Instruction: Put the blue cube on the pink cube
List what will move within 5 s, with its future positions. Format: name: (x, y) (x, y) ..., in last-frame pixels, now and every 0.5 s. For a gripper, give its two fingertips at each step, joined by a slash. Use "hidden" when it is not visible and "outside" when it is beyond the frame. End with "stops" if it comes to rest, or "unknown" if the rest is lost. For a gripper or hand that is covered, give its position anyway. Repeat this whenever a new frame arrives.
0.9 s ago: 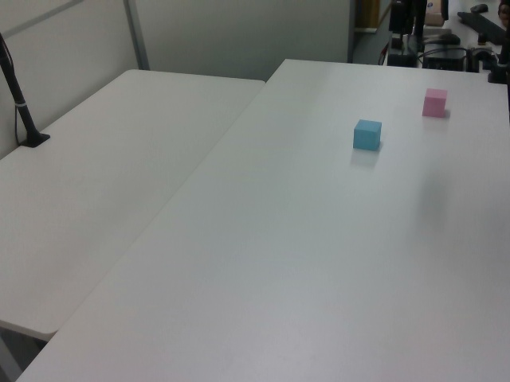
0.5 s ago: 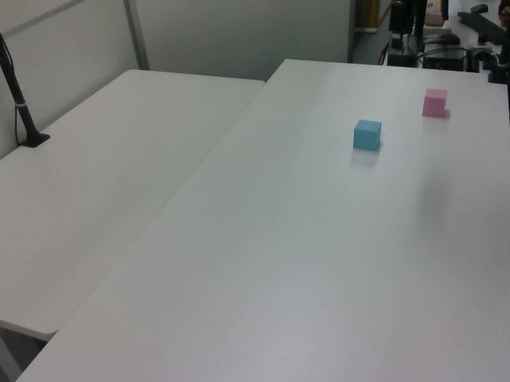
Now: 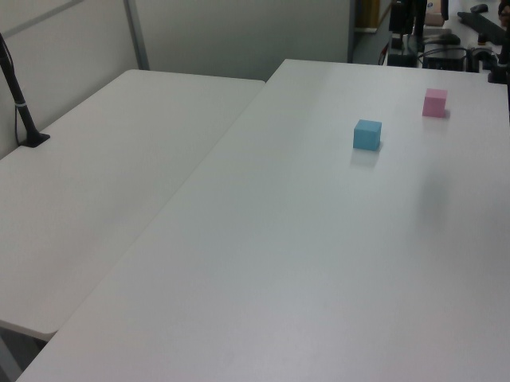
blue cube: (367, 135) (367, 135) (367, 135) (367, 135) (367, 135) (367, 135) (374, 129) (414, 89) (433, 72) (442, 75) (443, 80)
black robot gripper: (396, 48)/(404, 33) (397, 48)/(405, 33) (398, 55)/(406, 39) (378, 106)/(384, 89) (370, 123)/(377, 106) (367, 139)/(371, 127) (374, 131)/(376, 122) (416, 91)/(418, 82) (437, 75)/(438, 66) (445, 78)/(446, 69) (447, 82)/(447, 74)

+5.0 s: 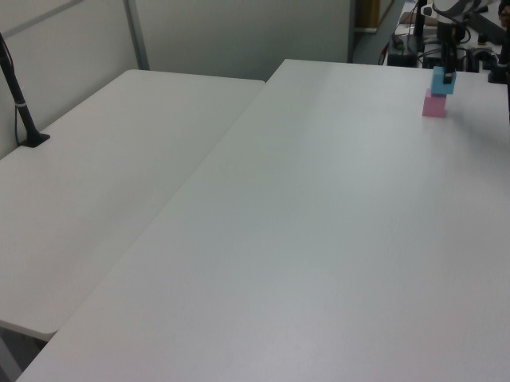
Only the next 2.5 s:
black robot gripper: (447, 83)/(447, 74) (445, 78)/(446, 64) (444, 44)/(454, 32) (417, 34)/(442, 20) (408, 41)/(421, 25) (406, 44)/(415, 28)

